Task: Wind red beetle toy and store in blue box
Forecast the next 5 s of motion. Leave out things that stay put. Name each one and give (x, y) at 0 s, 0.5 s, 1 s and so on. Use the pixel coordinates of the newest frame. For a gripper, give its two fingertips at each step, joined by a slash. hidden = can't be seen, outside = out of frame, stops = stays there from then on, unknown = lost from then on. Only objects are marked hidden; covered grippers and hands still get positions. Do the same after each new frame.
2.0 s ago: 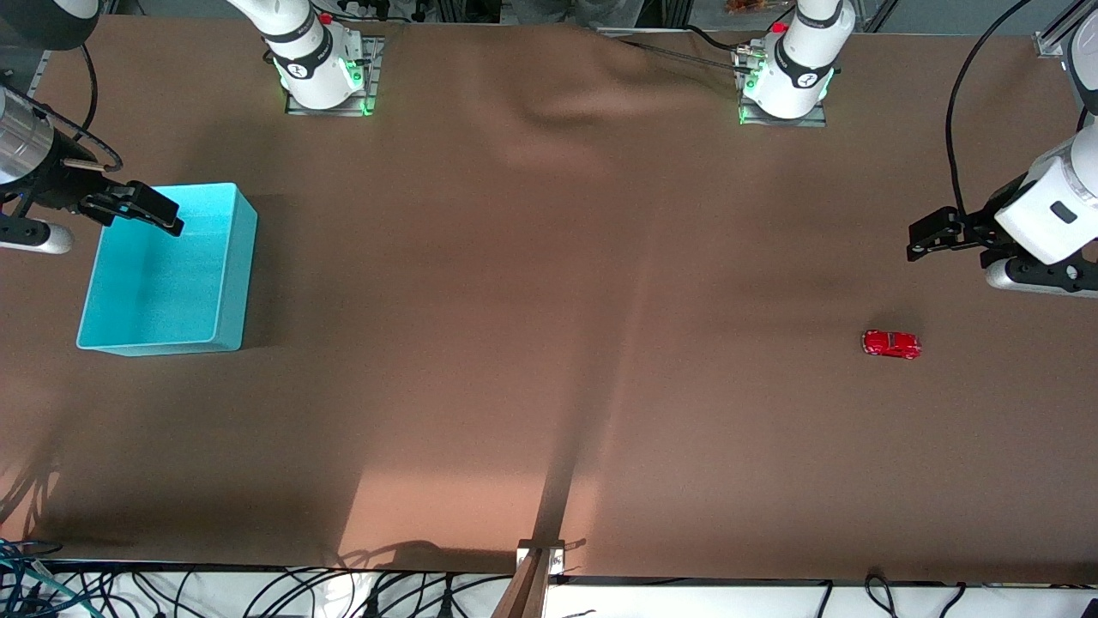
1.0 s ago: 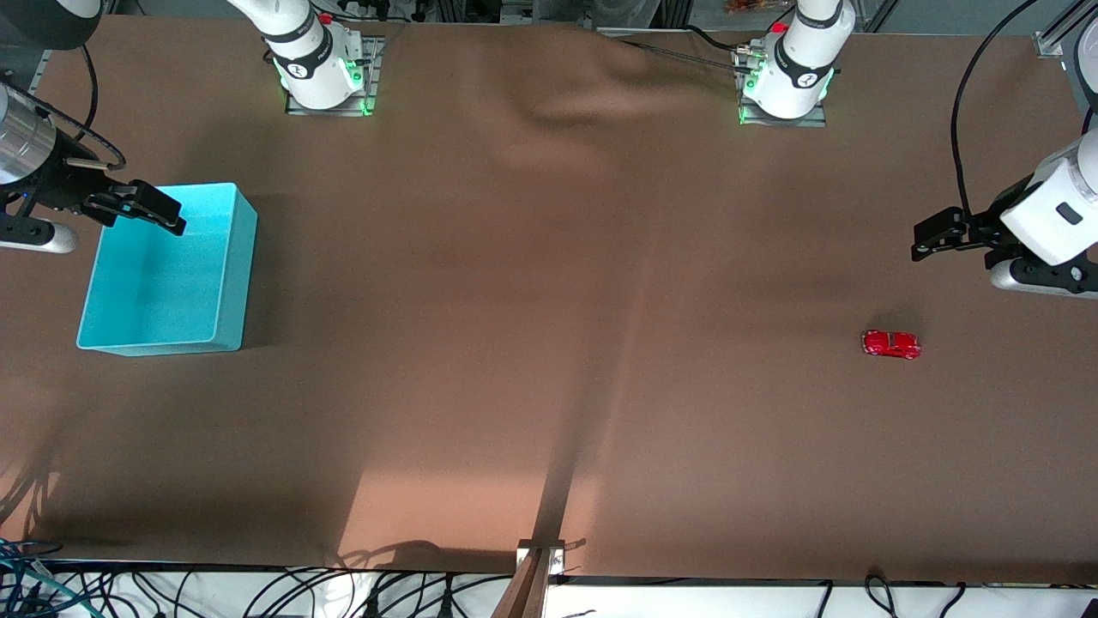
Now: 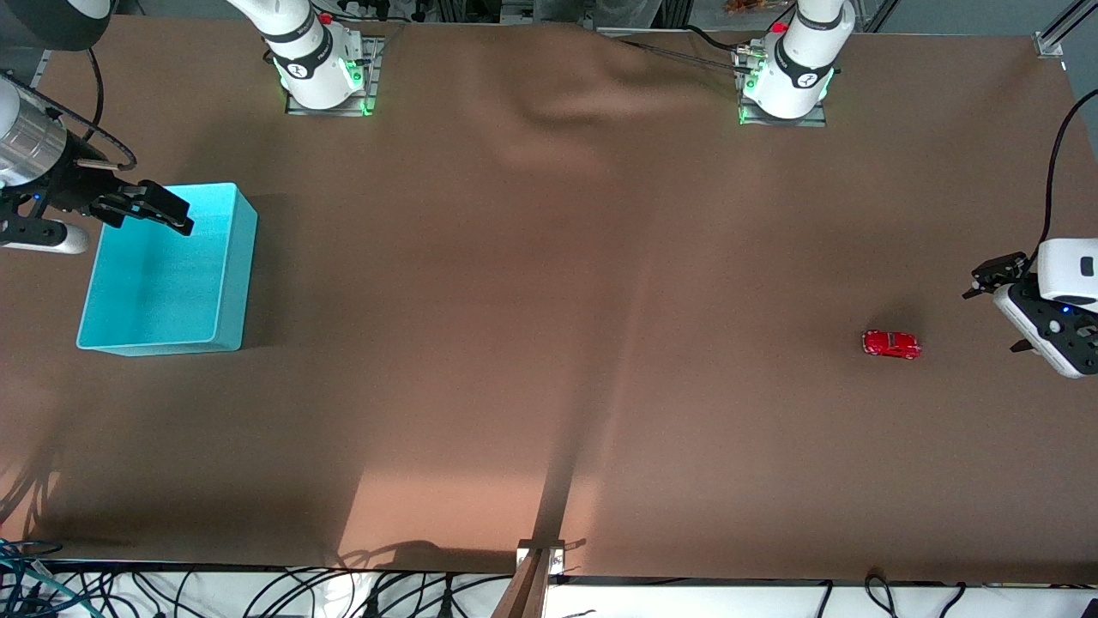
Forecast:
red beetle toy car: (890, 345) (890, 345) (890, 345) (890, 345) (890, 345) (890, 345) (903, 346) (932, 348) (956, 350) (971, 350) (968, 348)
robot's left gripper: (968, 301)/(1006, 351) (927, 330)/(942, 378) (897, 316)/(906, 360) (892, 320)/(898, 361) (889, 331)/(893, 357) (890, 335)/(892, 355) (904, 337)/(907, 357) (936, 339)/(939, 359) (961, 340)/(966, 360) (971, 340)/(976, 360) (958, 324)/(966, 364)

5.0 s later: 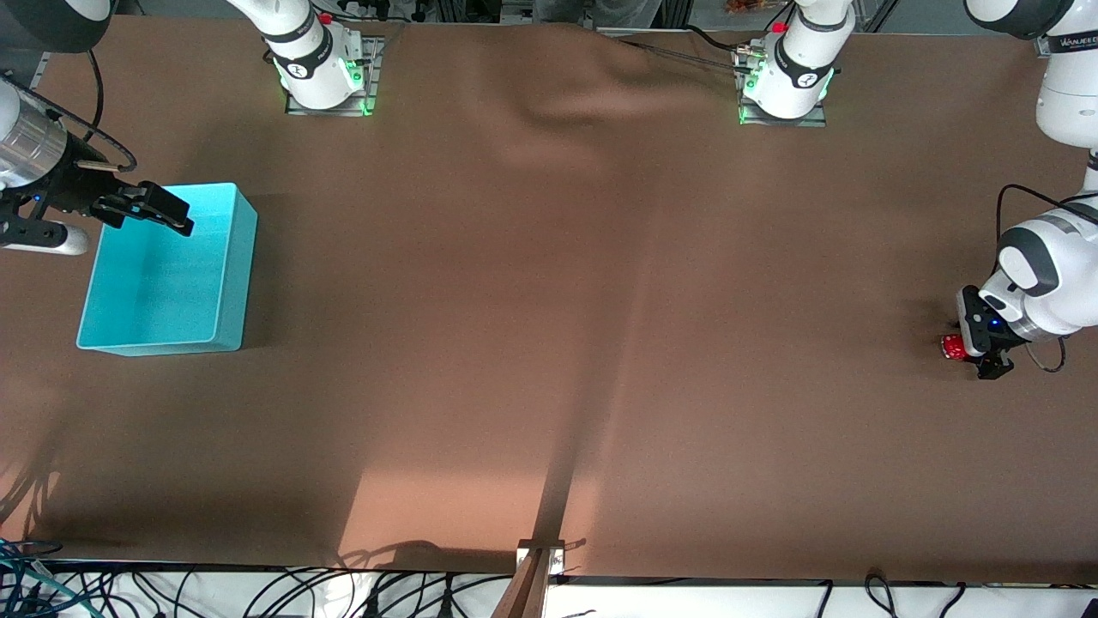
red beetle toy car: (968, 348) (894, 350) (674, 366) (426, 386) (242, 405) (130, 419) (86, 425) stops
robot's left gripper: (958, 324)/(966, 364) (965, 326)/(971, 369) (971, 332)/(978, 376) (970, 333)/(977, 376) (970, 333)/(977, 376) (970, 333)/(977, 376) (977, 337)/(985, 381) (979, 342)/(999, 389) (954, 332)/(987, 380) (914, 325)/(960, 362) (874, 298)/(931, 324)
robot's right gripper: (121, 222)/(185, 230) (121, 222)/(185, 230) (121, 222)/(185, 230) (121, 222)/(185, 230) (121, 222)/(185, 230) (105, 230)/(171, 236) (44, 260)/(109, 257) (48, 308)/(108, 293) (47, 339)/(99, 308) (24, 350)/(72, 311) (20, 359)/(56, 314)

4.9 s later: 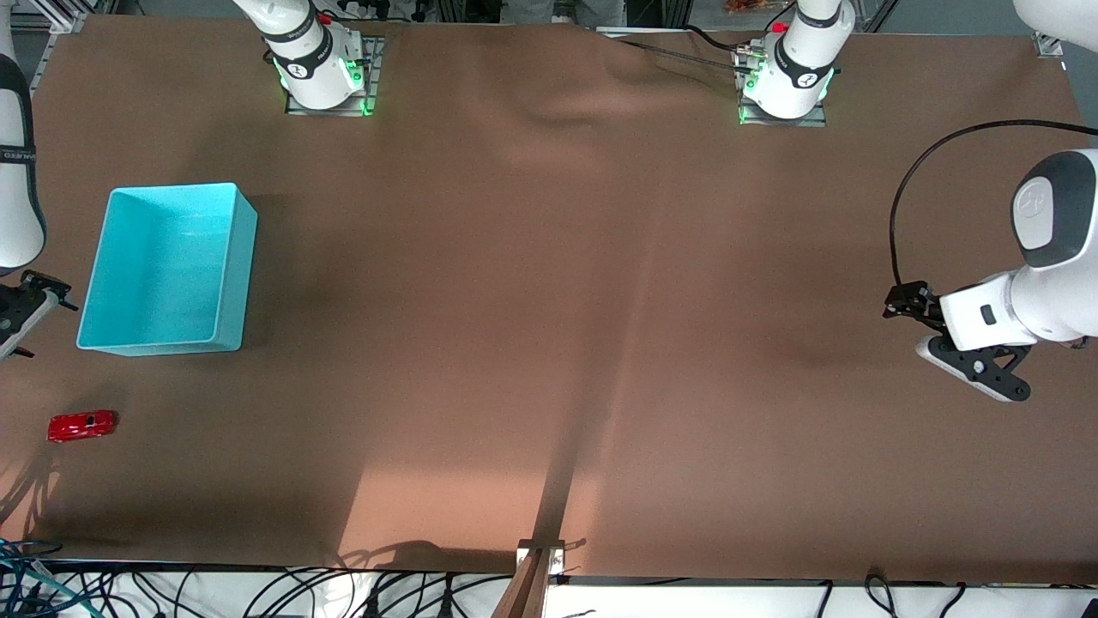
red beetle toy car: (81, 426) (81, 426) (81, 426) (81, 426) (81, 426) (82, 426) (86, 423) (71, 416) (22, 387) (17, 329) (75, 275)
robot's left gripper: (881, 305)/(935, 333) (890, 259)/(952, 278) (856, 205)/(921, 217) (857, 196)/(921, 207) (869, 189)/(934, 200) (885, 179)/(951, 188) (877, 195)/(943, 205) (873, 211)/(939, 220) stops
robot's right gripper: (22, 353)/(60, 309) (25, 386)/(57, 340) (38, 418)/(68, 371) (41, 426)/(70, 381) (49, 437)/(74, 393) (63, 437)/(76, 411) (67, 435)/(76, 413) (52, 422)/(60, 400) outside outside/(9, 298) (80, 272)/(91, 247)

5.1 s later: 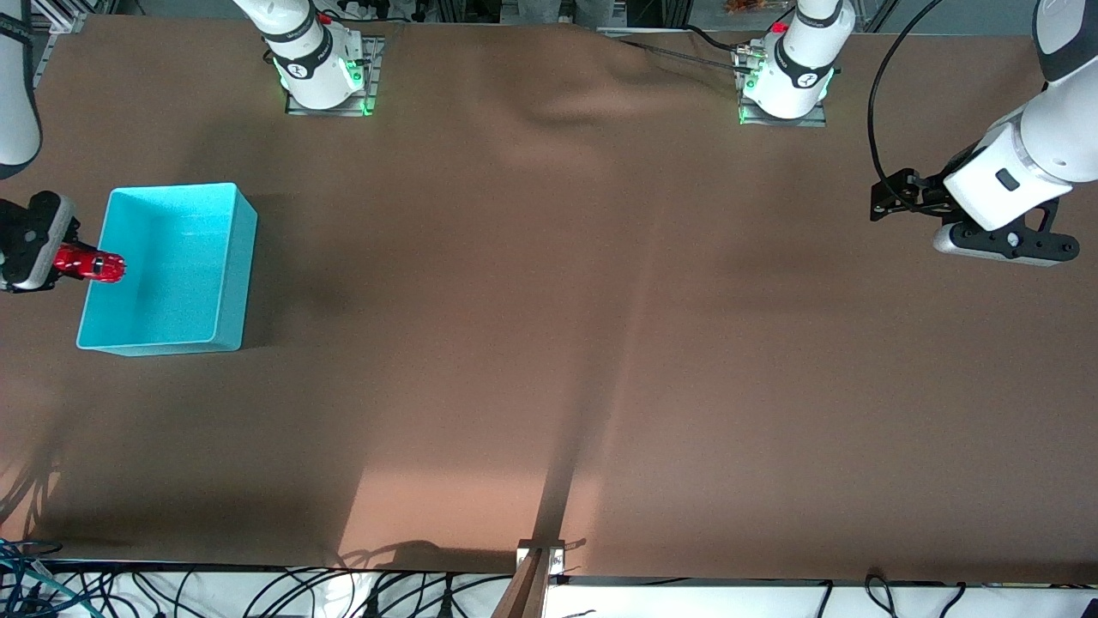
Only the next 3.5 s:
red beetle toy car: (89, 264) (145, 246) (176, 230) (198, 229) stops
robot's right gripper: (97, 267)/(107, 243) (149, 246)/(157, 226) (171, 233)/(178, 213) (182, 235)/(190, 208) (154, 258)/(167, 213) (85, 295)/(123, 242) (102, 276)/(164, 251) (120, 268)/(190, 261)

